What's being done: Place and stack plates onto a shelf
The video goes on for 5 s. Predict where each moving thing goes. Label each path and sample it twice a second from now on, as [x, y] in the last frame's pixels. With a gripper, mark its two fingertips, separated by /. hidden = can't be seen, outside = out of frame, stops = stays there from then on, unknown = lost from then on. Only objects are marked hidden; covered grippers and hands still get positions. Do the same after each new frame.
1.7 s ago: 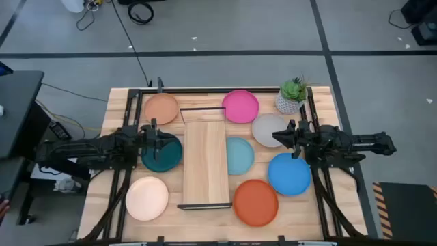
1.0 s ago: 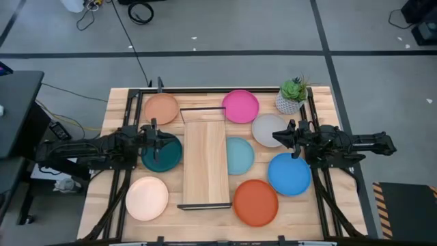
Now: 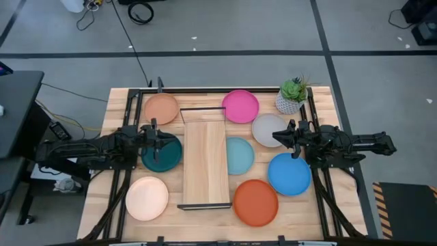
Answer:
robot's left gripper: [176, 137]/[176, 139] [176, 137]/[176, 139] [171, 127]/[171, 129] [164, 119]/[164, 120] [155, 108]/[154, 108] [146, 96]/[145, 96] [152, 92]/[152, 93] [157, 95]/[157, 96] [175, 107]/[175, 107] [178, 95]/[180, 98] [168, 76]/[171, 79]
robot's right gripper: [272, 135]/[272, 133] [272, 135]/[272, 133] [272, 135]/[272, 133] [274, 131]/[274, 129] [302, 112]/[301, 110] [296, 104]/[296, 104] [289, 104]/[289, 103] [273, 113]/[274, 112] [269, 130]/[270, 129] [265, 140]/[268, 134] [263, 147]/[263, 142]

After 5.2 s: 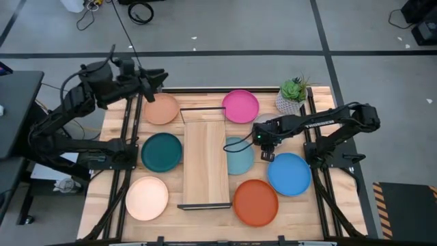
grey plate: [270, 130] [270, 130] [269, 130] [269, 130] [259, 132] [236, 143] [214, 148] [203, 149] [203, 141] stops
robot's left gripper: [164, 70]/[168, 74] [162, 69]/[165, 72] [162, 69]/[165, 72] [162, 68]/[165, 72] [165, 72]/[167, 76] [168, 78]/[169, 82] [168, 83]/[169, 87] [159, 82]/[159, 87] stops
robot's right gripper: [262, 148]/[263, 144] [267, 151]/[268, 147] [268, 150]/[268, 149] [266, 148]/[266, 148] [258, 149]/[258, 149] [242, 162]/[242, 161] [220, 167]/[220, 167] [212, 168]/[212, 167] [212, 157]/[211, 156] stops

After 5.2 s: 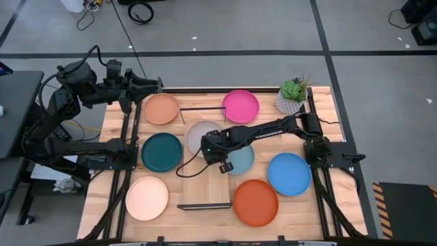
light teal plate: [236, 156] [236, 156] [236, 156] [236, 156] [236, 156] [236, 156] [235, 156] [235, 155] [238, 152] [245, 146] [235, 138]
robot's right gripper: [214, 158]/[213, 156] [217, 153]/[216, 150] [231, 153]/[232, 149] [241, 156]/[242, 152] [254, 176]/[253, 173] [252, 172]/[251, 169] [251, 170]/[250, 167] [249, 170]/[248, 167] [251, 167]/[250, 166] [254, 163]/[254, 162] [247, 157]/[246, 156]

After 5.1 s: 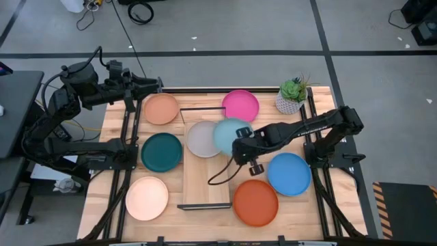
light teal plate: [233, 137] [208, 138] stops
robot's right gripper: [241, 156]/[240, 155] [218, 156]/[218, 156] [212, 156]/[211, 154] [211, 152]/[210, 148] [220, 146]/[220, 143] [216, 137]/[215, 134] [247, 135]/[247, 133] [249, 130]/[249, 128] [245, 123]/[245, 117] [247, 125]/[247, 119] [250, 131]/[250, 127]

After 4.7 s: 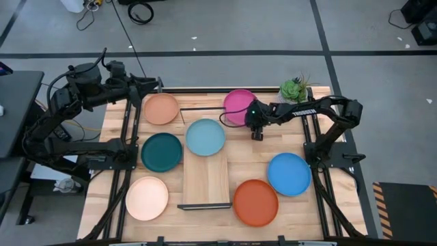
magenta plate: [242, 107] [247, 111] [250, 117] [247, 134] [233, 160] [220, 174] [211, 179] [205, 182] stops
robot's left gripper: [156, 80]/[159, 83] [156, 80]/[159, 83] [156, 80]/[159, 83] [156, 80]/[159, 83] [156, 80]/[159, 83] [156, 80]/[159, 83] [158, 81]/[161, 84] [159, 85]/[161, 88] [156, 105]/[160, 109] [159, 137]/[162, 141] [156, 163]/[156, 169]
robot's right gripper: [249, 127]/[250, 122] [251, 130]/[251, 129] [251, 132]/[251, 132] [254, 147]/[254, 147] [249, 182]/[249, 182] [236, 191]/[235, 191] [231, 190]/[229, 189] [227, 190]/[225, 189] [229, 164]/[228, 162] [245, 141]/[245, 138] [251, 133]/[251, 131]

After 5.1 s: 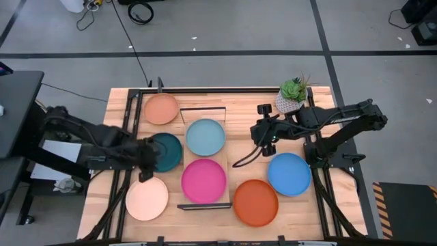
dark teal plate: [161, 152] [161, 152] [161, 152] [161, 151] [173, 153] [185, 154] [193, 161] [200, 171] [203, 178] [207, 179] [210, 179]
robot's left gripper: [158, 164]/[159, 170] [164, 164]/[166, 170] [167, 166]/[168, 172] [165, 168]/[166, 171] [159, 170]/[159, 170] [175, 170]/[175, 171] [174, 173]/[174, 174] [181, 174]/[181, 174] [184, 182]/[183, 182] [189, 189]/[187, 191] [177, 187]/[173, 193]

